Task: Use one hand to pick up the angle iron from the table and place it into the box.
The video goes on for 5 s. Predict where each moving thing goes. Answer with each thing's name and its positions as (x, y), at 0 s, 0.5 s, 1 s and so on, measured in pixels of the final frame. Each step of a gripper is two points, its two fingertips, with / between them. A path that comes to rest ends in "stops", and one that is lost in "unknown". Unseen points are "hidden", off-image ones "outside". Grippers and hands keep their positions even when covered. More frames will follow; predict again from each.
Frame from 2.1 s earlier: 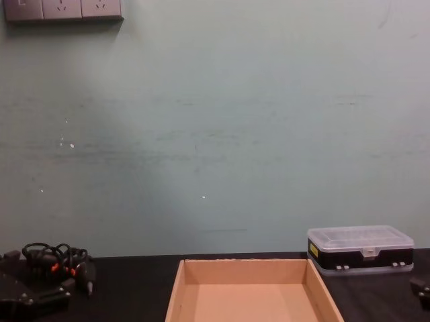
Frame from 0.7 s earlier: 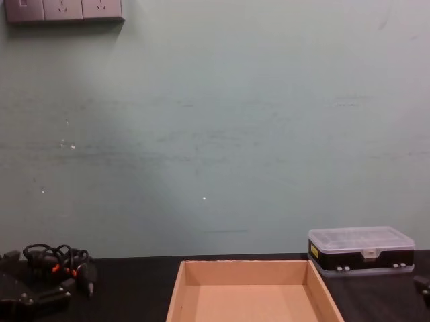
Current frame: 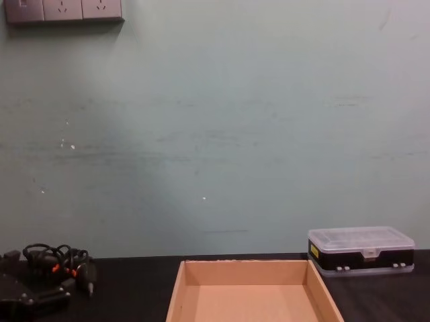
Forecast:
silver angle bracket: hidden hidden hidden hidden hidden hidden (405, 317) (347, 299) (288, 281) (276, 290) (276, 301)
robot's right gripper: outside outside outside outside outside outside outside/(384, 304) (299, 275)/(312, 263) (268, 269)/(283, 259) (260, 294)/(275, 284) (257, 293)/(278, 280)

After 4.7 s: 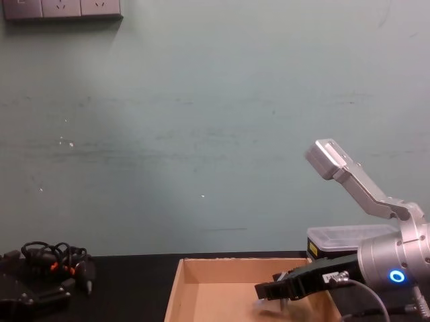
silver angle bracket: (275, 296) (276, 305) stops
robot's right gripper: (260, 292)/(275, 282) (254, 295)/(281, 279) (250, 292)/(281, 269) (286, 311)/(314, 275) outside outside outside outside outside outside outside

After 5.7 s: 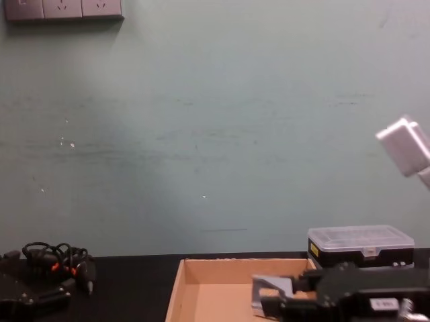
silver angle bracket: (271, 295) (247, 280) (231, 290) (226, 301) (232, 311) stops
robot's right gripper: (266, 306)/(279, 287) (240, 289)/(254, 275) (224, 296)/(239, 282) (218, 308)/(232, 293) (215, 309)/(235, 289) (211, 306)/(240, 277) (236, 321)/(263, 285) outside outside outside outside

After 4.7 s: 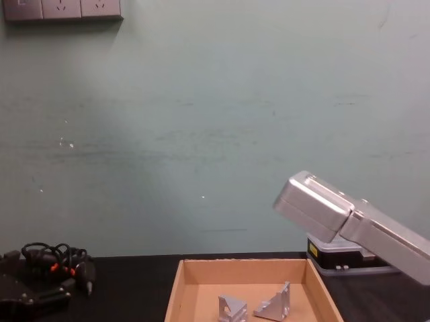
silver angle bracket: hidden hidden hidden hidden hidden (265, 270) (250, 265) (249, 271) (247, 277) (245, 284) (243, 290)
robot's right gripper: outside outside outside outside outside (269, 244)/(272, 241) (252, 246)/(255, 244) (252, 257)/(254, 255) (248, 265)/(251, 263) (244, 268)/(252, 261) (235, 274)/(259, 256)

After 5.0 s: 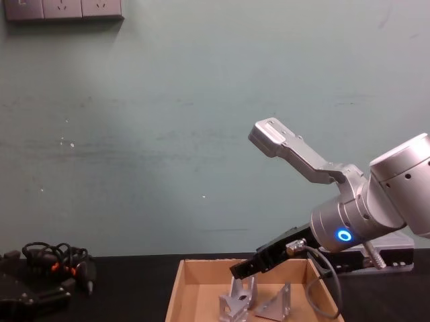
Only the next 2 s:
robot's right gripper: (235, 274)/(259, 256) (231, 266)/(264, 242) (247, 277)/(282, 250) (266, 283)/(309, 254) (292, 266)/(343, 240)

